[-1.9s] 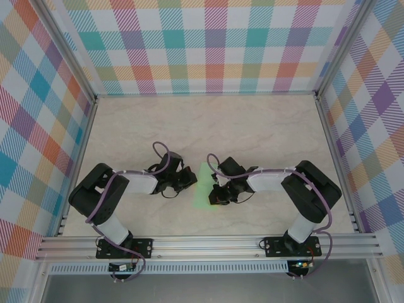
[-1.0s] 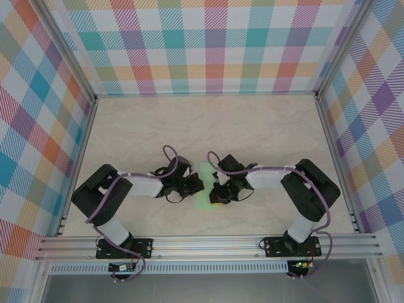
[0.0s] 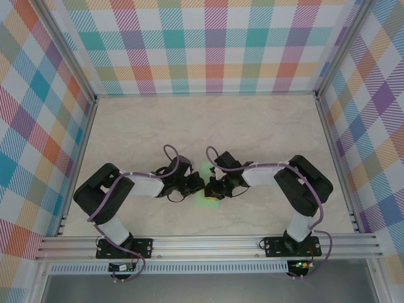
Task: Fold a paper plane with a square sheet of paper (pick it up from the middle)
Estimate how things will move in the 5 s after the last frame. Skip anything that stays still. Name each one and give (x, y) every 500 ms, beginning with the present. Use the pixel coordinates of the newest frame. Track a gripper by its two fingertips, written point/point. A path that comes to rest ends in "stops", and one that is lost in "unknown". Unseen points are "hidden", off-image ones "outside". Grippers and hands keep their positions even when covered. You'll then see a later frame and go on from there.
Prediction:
light green paper sheet: (208, 185) (209, 185) (209, 185) (210, 185) (209, 185) (209, 186) (208, 185) (208, 185) (208, 185) (215, 181) (235, 173)
robot's left gripper: (205, 187)/(205, 187) (204, 186)/(204, 186) (204, 186)/(204, 186) (204, 186)/(204, 186) (204, 186)/(204, 186) (203, 187)/(203, 187) (203, 187)/(203, 187) (203, 185)/(203, 185) (191, 180)/(193, 179) (183, 181)/(185, 180) (161, 183)/(166, 180)
robot's right gripper: (205, 197)/(207, 197) (207, 200)/(209, 200) (212, 205)/(214, 206) (215, 208)/(217, 208) (222, 204)/(227, 205) (216, 195)/(222, 197) (213, 194)/(218, 196) (211, 193)/(216, 195) (210, 190)/(213, 192) (213, 184)/(213, 184) (239, 168)/(240, 167)

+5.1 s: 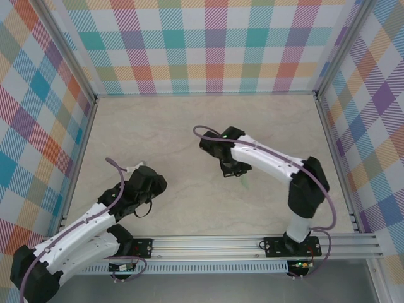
light green paper sheet: (239, 171) (218, 177) (212, 180) stops
robot's left gripper: (158, 183)/(162, 181) (151, 187)/(157, 183) (156, 189)/(162, 185) (163, 191)/(170, 187) (165, 189)/(172, 185) (167, 190)/(173, 185) (168, 188)/(175, 183) (187, 177)/(192, 174) (206, 170)/(208, 170) (205, 172)/(207, 171) (205, 174)/(206, 173)
robot's right gripper: (241, 170)/(241, 170) (209, 184)/(214, 183) (206, 184)/(210, 185) (206, 192)/(208, 193) (204, 192)/(207, 193) (205, 181)/(210, 183) (204, 179)/(210, 181) (222, 191)/(228, 193) (224, 195)/(231, 198) (220, 194)/(227, 197) (220, 197)/(226, 201)

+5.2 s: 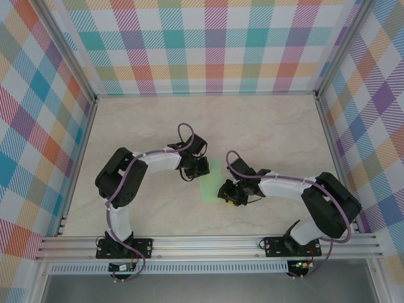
robot's left gripper: (205, 174)/(206, 173) (205, 174)/(207, 173) (206, 174)/(207, 173) (206, 174)/(207, 173) (206, 174)/(207, 173) (206, 174)/(207, 173) (205, 174)/(207, 174) (197, 169)/(202, 168) (184, 179)/(195, 177) (202, 196)/(214, 204) (203, 194)/(215, 203)
robot's right gripper: (220, 198)/(226, 201) (218, 196)/(224, 199) (216, 189)/(222, 192) (218, 194)/(225, 198) (208, 184)/(216, 187) (210, 181)/(218, 184) (213, 180)/(218, 182) (215, 180)/(215, 180) stops

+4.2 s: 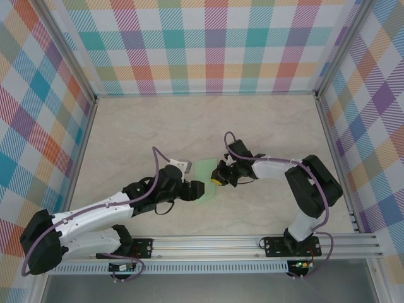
robot's left gripper: (190, 184)/(203, 186) (205, 196)/(216, 204) (204, 194)/(215, 202) (208, 194)/(208, 194) (204, 192)/(204, 192) (201, 191)/(201, 191) (201, 192)/(201, 192) (201, 192)/(201, 192) (198, 189)/(198, 189) stops
robot's right gripper: (212, 180)/(212, 180) (212, 180)/(213, 181) (212, 180)/(213, 181) (212, 181)/(213, 182) (214, 176)/(220, 180) (213, 170)/(216, 172) (208, 170)/(210, 171) (210, 173)/(212, 174) stops

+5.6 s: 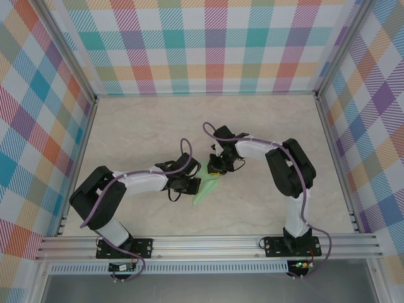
robot's right gripper: (210, 174)/(212, 174) (210, 173)/(213, 173) (212, 169)/(216, 170) (222, 180)/(223, 181) (219, 185)/(220, 185) (203, 197)/(203, 198) (199, 202)/(199, 202) stops

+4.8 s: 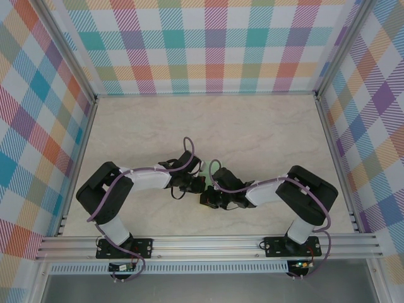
robot's left gripper: (203, 189)/(203, 189) (203, 189)/(203, 189) (203, 189)/(203, 189) (203, 189)/(203, 189) (203, 189)/(203, 189) (203, 189)/(203, 189) (203, 189)/(203, 189) (203, 189)/(203, 189) (203, 189)/(203, 189) (196, 186)/(201, 187) (207, 183)/(210, 183)
robot's right gripper: (200, 202)/(200, 202) (204, 191)/(205, 191) (207, 194)/(208, 194) (210, 192)/(211, 193) (213, 186)/(214, 186) (213, 186)/(214, 187) (217, 178)/(218, 178) (219, 180)/(220, 181) (213, 180)/(213, 181) (213, 184)/(213, 184) (213, 183)/(214, 184)

